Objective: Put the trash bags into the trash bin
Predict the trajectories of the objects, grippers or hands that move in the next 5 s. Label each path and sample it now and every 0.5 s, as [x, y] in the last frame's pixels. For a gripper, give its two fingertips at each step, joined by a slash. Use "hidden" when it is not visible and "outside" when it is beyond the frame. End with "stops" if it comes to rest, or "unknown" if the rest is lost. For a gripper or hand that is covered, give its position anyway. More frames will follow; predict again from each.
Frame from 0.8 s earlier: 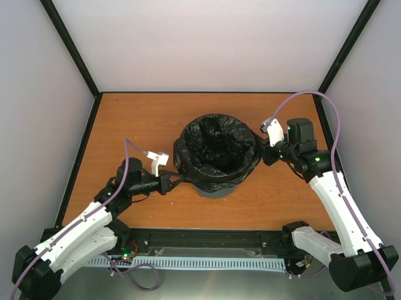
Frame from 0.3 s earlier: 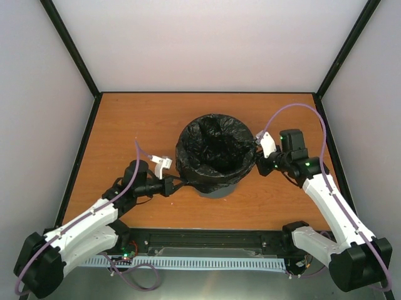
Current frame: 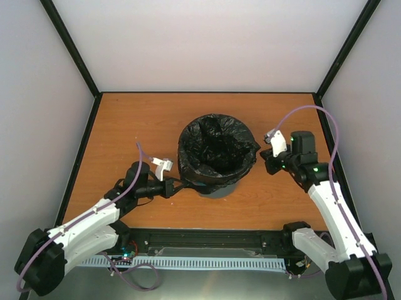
robot's left gripper: [186, 184]/[186, 184] [186, 183]/[186, 183] [186, 182]/[186, 182] [185, 182]/[185, 182] [185, 182]/[185, 182] [183, 175]/[183, 175] [181, 171]/[181, 171] [182, 172]/[182, 172] [182, 171]/[182, 171] [182, 170]/[182, 170] [182, 179]/[182, 179]
robot's right gripper: [261, 154]/[261, 154] [257, 159]/[264, 151] [251, 164]/[255, 158] [257, 167]/[261, 161] [252, 161]/[258, 154] [248, 169]/[252, 163] [259, 152]/[266, 144] [251, 148]/[257, 146] [247, 150]/[251, 148] [249, 154]/[249, 154] [246, 161]/[246, 161]

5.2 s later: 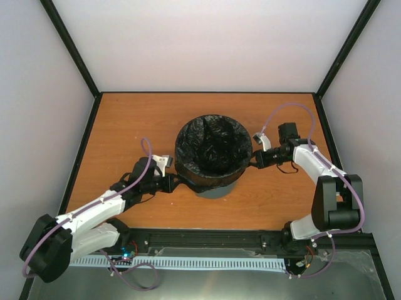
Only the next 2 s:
robot's left gripper: [182, 179]/[182, 179] [171, 174]/[181, 175] [153, 155]/[171, 156] [133, 144]/[156, 147] [130, 144]/[154, 147]
robot's right gripper: [245, 162]/[245, 162] [249, 155]/[254, 153] [260, 142]/[274, 137] [277, 124]/[301, 125] [281, 124]/[307, 126]

